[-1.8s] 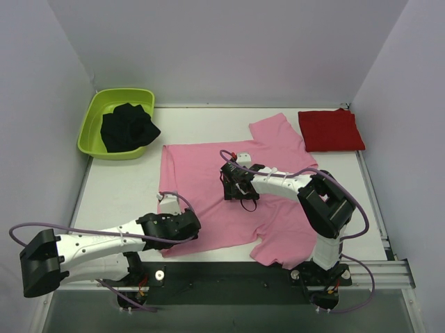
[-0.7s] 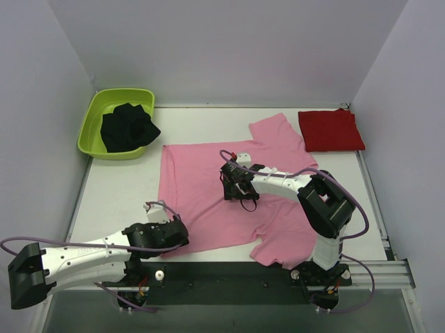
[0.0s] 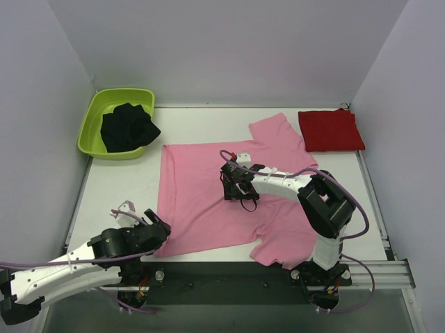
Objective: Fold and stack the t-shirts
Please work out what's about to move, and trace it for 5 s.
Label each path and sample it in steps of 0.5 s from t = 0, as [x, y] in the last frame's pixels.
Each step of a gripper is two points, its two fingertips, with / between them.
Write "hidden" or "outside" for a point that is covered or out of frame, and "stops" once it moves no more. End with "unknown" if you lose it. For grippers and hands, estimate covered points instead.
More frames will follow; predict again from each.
left gripper: [170, 228]/[157, 246] [195, 219]/[176, 229] [197, 220]/[175, 226] [197, 220]/[174, 224] [185, 216]/[163, 224] [174, 210]/[154, 220] [197, 193]/[175, 197] [192, 182]/[171, 167] [187, 186]/[167, 172] [187, 193]/[167, 188] [195, 192]/[175, 187]

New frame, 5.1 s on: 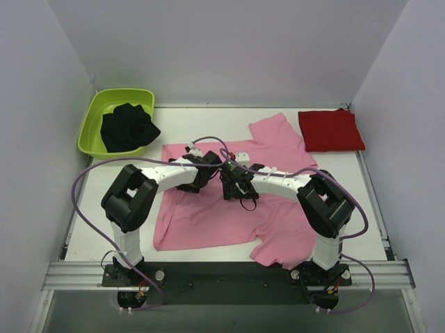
pink t-shirt: [240, 193] [240, 193] [239, 193] [238, 193] [237, 193] [237, 193] [237, 193] [237, 193] [237, 193] [237, 191] [236, 183]
left gripper: [198, 191]/[177, 187] [198, 191]/[177, 187] [192, 192]/[171, 187] [185, 192]/[164, 188] [174, 188]/[154, 186] [162, 179]/[140, 179] [178, 180]/[152, 181] [199, 198]/[175, 198] [210, 206]/[187, 208] [210, 201]/[179, 205] [207, 184]/[174, 191]
right gripper: [227, 199]/[256, 198] [227, 199]/[256, 198] [227, 199]/[256, 198] [227, 200]/[256, 198] [227, 200]/[257, 198] [227, 200]/[257, 199] [228, 202]/[259, 201] [246, 190]/[282, 191] [255, 198]/[292, 201] [254, 202]/[289, 205] [249, 191]/[284, 193]

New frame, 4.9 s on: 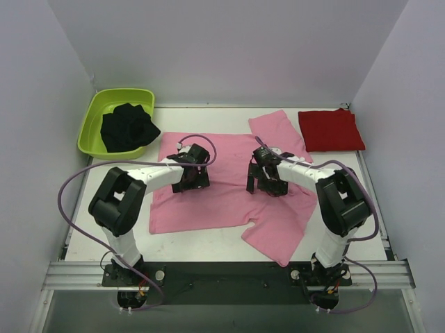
left gripper: [207, 185]/[175, 191] [204, 178]/[172, 185] [188, 193]/[158, 206] [170, 205]/[144, 228] [160, 206]/[137, 234] [159, 207]/[140, 231] [158, 208]/[145, 225] [158, 207]/[149, 219] [158, 206]/[154, 213] [159, 205]/[156, 209] [158, 205]/[156, 209]
right gripper: [250, 192]/[284, 194] [248, 185]/[283, 187] [254, 201]/[291, 203] [260, 216]/[298, 218] [263, 219]/[300, 222] [263, 221]/[300, 223] [265, 226]/[301, 229] [269, 237]/[303, 242] [274, 248]/[305, 254] [275, 254]/[302, 262] [274, 253]/[289, 259]

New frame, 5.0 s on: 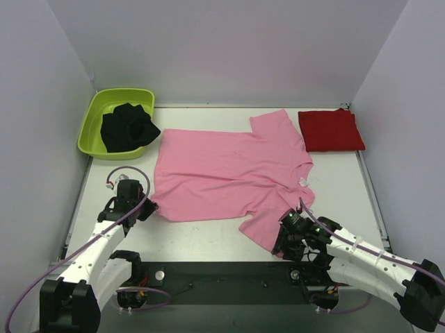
pink t-shirt: [236, 178] [236, 178] [235, 177] [235, 176] [235, 175] [235, 172] [235, 168] stops
left gripper: [158, 205]/[156, 209] [155, 205]/[154, 208] [152, 203]/[150, 207] [149, 202]/[148, 205] [149, 198]/[147, 201] [150, 191]/[149, 195] [152, 182]/[150, 185] [155, 177]/[153, 181] [157, 178]/[156, 182] [157, 178]/[156, 181] [159, 171]/[150, 185]
right gripper: [274, 253]/[289, 259] [276, 253]/[281, 256] [281, 233]/[283, 236] [301, 222]/[303, 226] [308, 213]/[310, 217] [306, 198]/[308, 202] [301, 180]/[303, 183] [292, 169]/[295, 171] [285, 160]/[287, 162] [279, 157]/[282, 159] [270, 150]/[287, 157]

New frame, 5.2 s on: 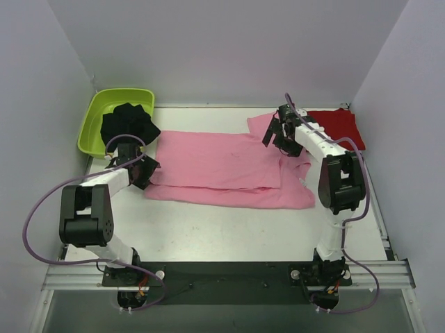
left gripper: [160, 165]/[144, 189] [168, 164]/[146, 190] [169, 169]/[146, 193] [170, 172]/[145, 195] [170, 172]/[145, 195] [170, 172]/[145, 195] [170, 172]/[145, 195] [170, 172]/[145, 195] [169, 173]/[144, 196] [171, 175]/[146, 197] [187, 177]/[160, 195]
right gripper: [265, 144]/[295, 155] [271, 168]/[303, 180] [269, 174]/[297, 184] [268, 180]/[291, 187] [272, 181]/[286, 186] [275, 183]/[279, 185] [274, 180]/[278, 182] [263, 164]/[266, 166] [245, 162]/[256, 165] [233, 162]/[266, 168] [230, 182]/[266, 185]

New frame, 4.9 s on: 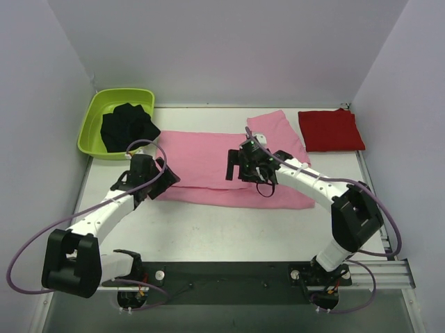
left gripper: [179, 179]/[152, 198] [210, 169]/[183, 185] [228, 168]/[199, 183] [235, 172]/[206, 185] [242, 177]/[212, 188] [247, 181]/[216, 191] [241, 183]/[211, 195] [235, 185]/[205, 200] [232, 180]/[204, 195] [230, 173]/[203, 189] [226, 165]/[199, 180]
right gripper: [229, 179]/[265, 182] [233, 193]/[268, 195] [233, 204]/[267, 210] [237, 201]/[270, 210] [242, 197]/[273, 211] [245, 194]/[275, 211] stops

